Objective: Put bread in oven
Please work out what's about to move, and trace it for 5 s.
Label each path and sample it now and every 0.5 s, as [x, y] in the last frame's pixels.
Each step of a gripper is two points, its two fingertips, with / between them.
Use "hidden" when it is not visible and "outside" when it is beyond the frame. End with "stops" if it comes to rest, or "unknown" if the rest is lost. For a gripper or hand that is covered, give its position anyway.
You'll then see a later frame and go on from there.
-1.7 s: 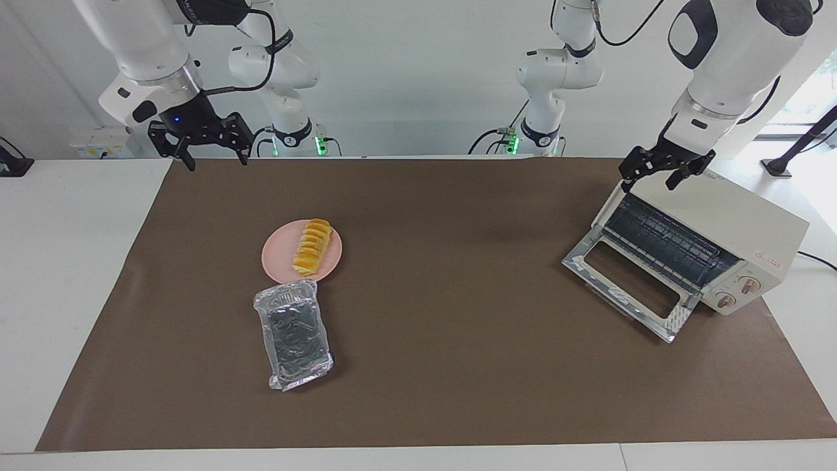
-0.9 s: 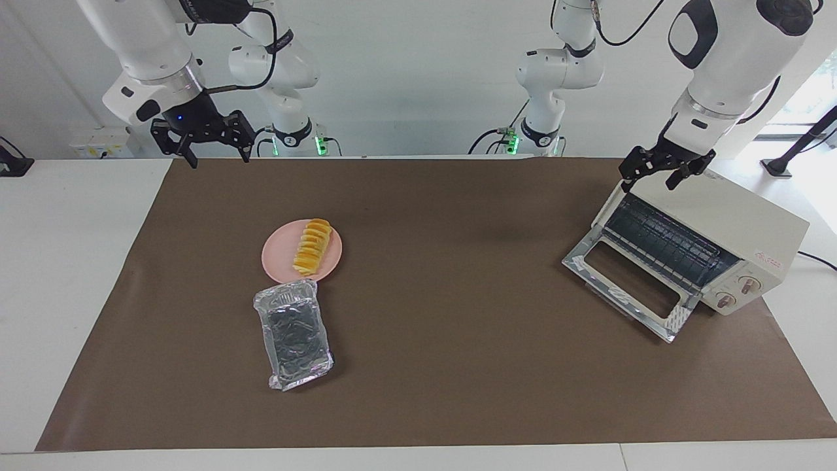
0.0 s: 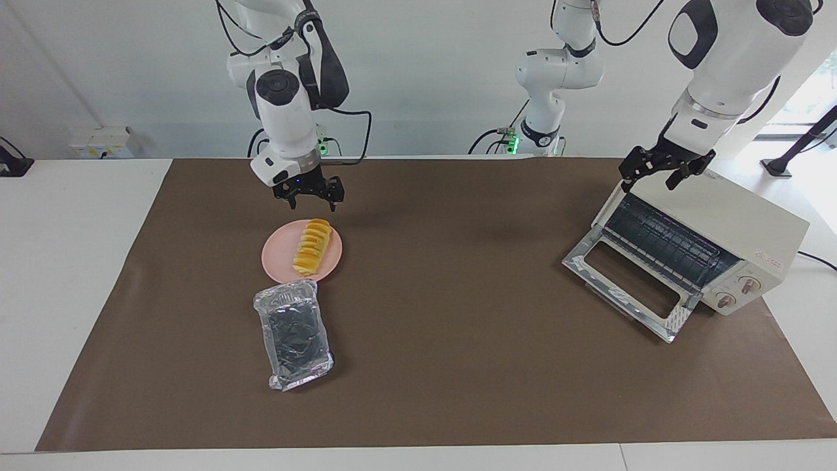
yellow ridged bread loaf: [311, 247] [311, 247] [311, 247] [310, 248] [305, 250] [300, 258] [300, 288] [300, 318] [296, 329] stops
robot's right gripper: [295, 207]/[332, 209] [299, 228]/[332, 229] [296, 244]/[329, 245] [301, 248]/[325, 249] [306, 250]/[313, 250] [299, 253]/[305, 252] [297, 285]/[302, 283] [300, 317]/[306, 315] [288, 331]/[293, 329] [284, 332]/[299, 326] [267, 328]/[306, 312]

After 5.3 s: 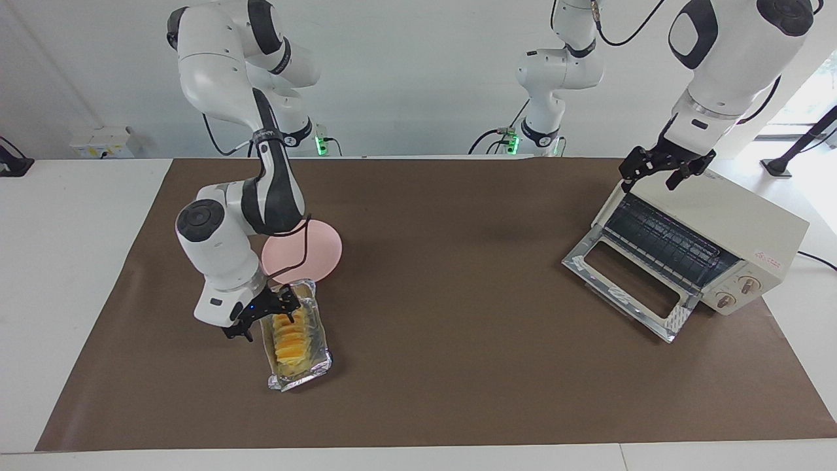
yellow ridged bread loaf: [292, 334] [292, 334] [291, 332] [293, 328] [310, 309] [402, 275] [470, 249] [461, 255] stops
aluminium foil tray: [293, 335] [293, 335] [293, 334] [296, 329] [314, 310] [410, 277] [479, 249] [470, 253] stops
robot's left gripper: [628, 189]/[670, 186] [628, 189]/[670, 186] [628, 189]/[670, 186] [628, 189]/[670, 186] [628, 189]/[670, 186] [628, 189]/[670, 186] [628, 189]/[669, 186] [627, 189]/[669, 186] [626, 190]/[668, 187] [576, 200]/[618, 197] [478, 229]/[516, 222]
robot's right gripper: [252, 337]/[290, 320] [237, 351]/[273, 331] [259, 344]/[270, 338] [270, 339]/[271, 338] [278, 319]/[279, 318] [385, 278]/[386, 278] [451, 249]/[451, 248] [443, 256]/[444, 256] [426, 257]/[447, 255] [367, 247]/[406, 249] [306, 229]/[347, 224]

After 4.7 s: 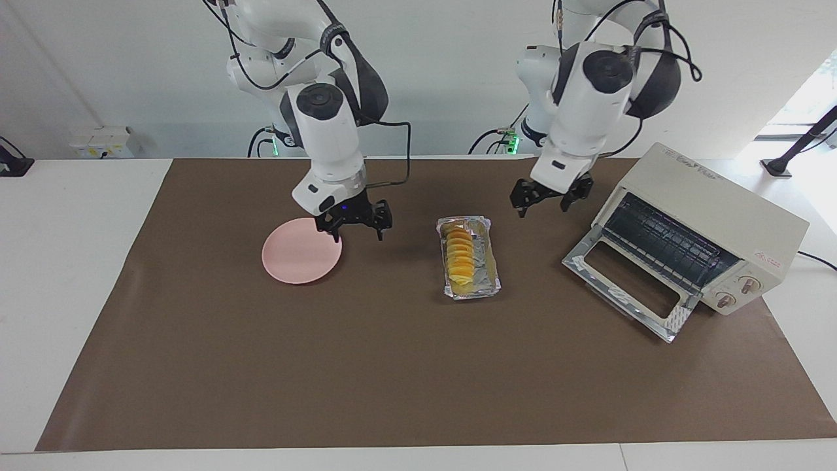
yellow ridged bread loaf: [460, 258] [460, 258] [460, 258] [460, 258] [460, 258] [460, 258] [462, 258] [483, 262] [548, 270] [606, 272] [622, 269]
aluminium foil tray: [468, 258] [468, 258] [468, 258] [468, 258] [468, 258] [468, 258] [471, 258] [492, 261] [560, 267] [620, 269] [637, 267]
robot's left gripper: [526, 215]/[566, 209] [458, 229]/[495, 222] [426, 237]/[462, 232] [423, 254]/[454, 248] [426, 256]/[451, 252] [427, 257]/[449, 253] [435, 256]/[439, 255] [456, 260]/[456, 260] [529, 275]/[529, 275] [606, 284]/[607, 284] [613, 283]/[614, 282]
robot's right gripper: [339, 240]/[379, 239] [284, 210]/[325, 204] [243, 167]/[286, 163] [203, 164]/[248, 162] [197, 163]/[243, 161] [193, 165]/[240, 163] stops

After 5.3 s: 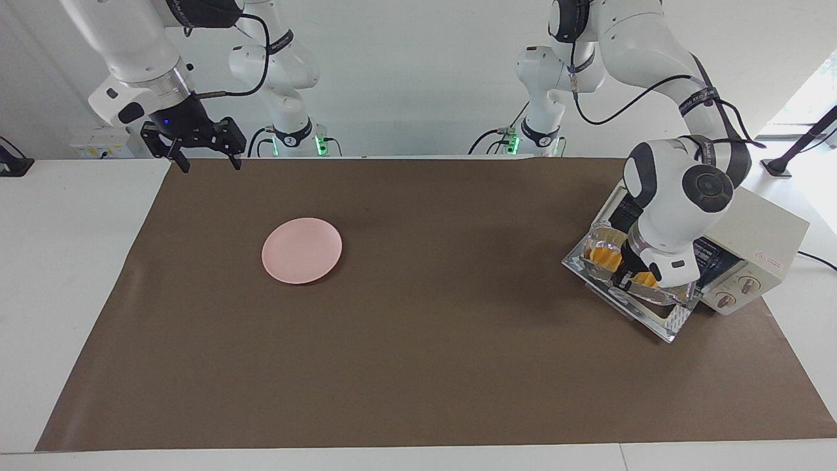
yellow ridged bread loaf: [624, 267] [647, 257] [657, 251] [656, 247] [654, 246] stops
aluminium foil tray: [638, 266] [657, 256] [665, 248] [664, 245] stops
robot's left gripper: [618, 280]/[618, 280] [640, 270]/[640, 270] [653, 261]/[653, 260] [645, 256]/[646, 256] [643, 254]/[644, 254] [642, 251]/[643, 251] [642, 247]/[642, 247] [637, 254]/[650, 240] [633, 260]/[657, 236] [630, 261]/[656, 238] [658, 218]/[693, 204]

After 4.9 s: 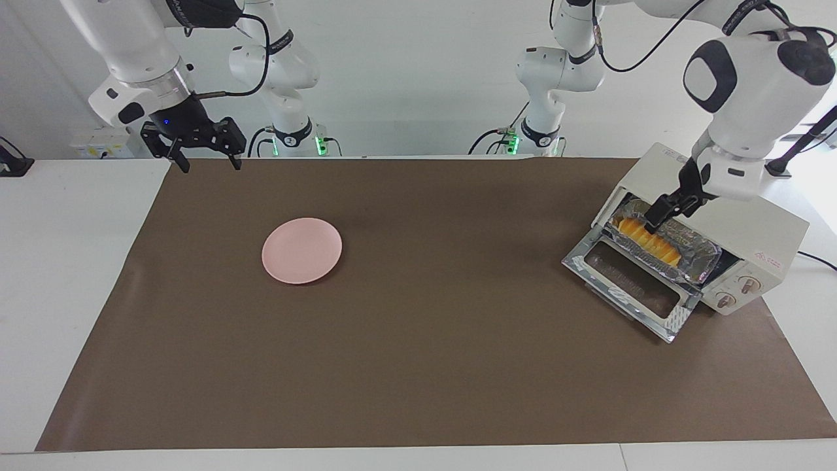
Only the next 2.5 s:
robot's left gripper: [654, 228]/[687, 212] [667, 194]/[703, 182] [661, 193]/[698, 183] [641, 194]/[680, 186] [630, 188]/[672, 185] [628, 185]/[671, 185]

